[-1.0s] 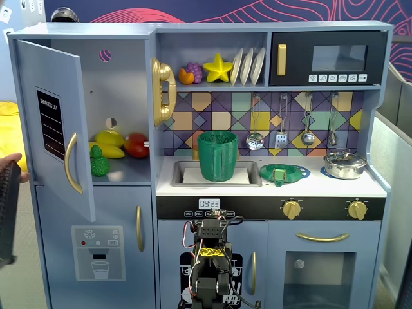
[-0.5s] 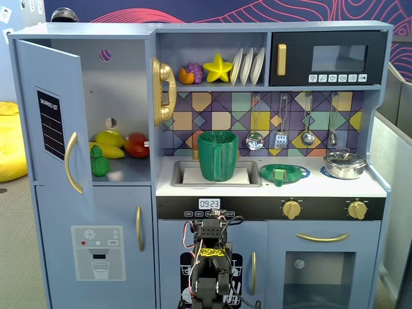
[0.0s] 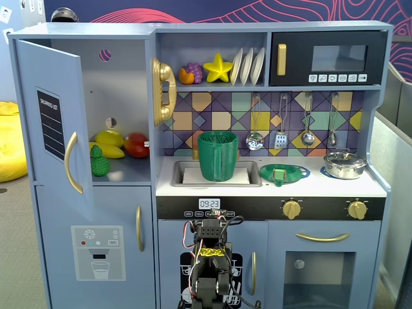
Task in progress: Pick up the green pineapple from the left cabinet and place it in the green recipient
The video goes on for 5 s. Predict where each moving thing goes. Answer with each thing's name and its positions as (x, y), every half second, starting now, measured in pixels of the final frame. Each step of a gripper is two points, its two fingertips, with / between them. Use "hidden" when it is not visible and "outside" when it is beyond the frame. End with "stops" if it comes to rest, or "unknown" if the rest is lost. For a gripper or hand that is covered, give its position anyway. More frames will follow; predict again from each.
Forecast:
green toy pineapple: (99, 162) (99, 162) (99, 162) (99, 162) (99, 162) (99, 161) (99, 159) (107, 152) (134, 135) (180, 118) (198, 117)
gripper: (222, 284)/(218, 284) (205, 270)/(203, 271) (140, 178)/(123, 187) (128, 161)/(109, 171) (121, 159)/(101, 168) (115, 161)/(95, 170) (110, 161)/(93, 167) (112, 153)/(107, 157) (139, 135)/(135, 139) (199, 112)/(194, 116) (224, 115)/(219, 116)

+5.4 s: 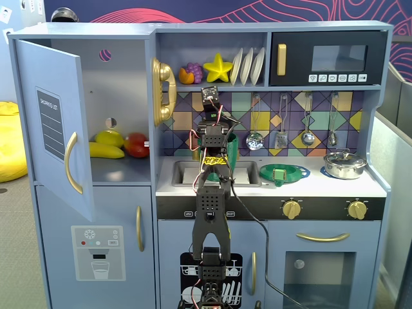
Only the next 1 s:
gripper: (226, 122)/(221, 123) (226, 122)/(211, 126) (223, 131)/(208, 136)

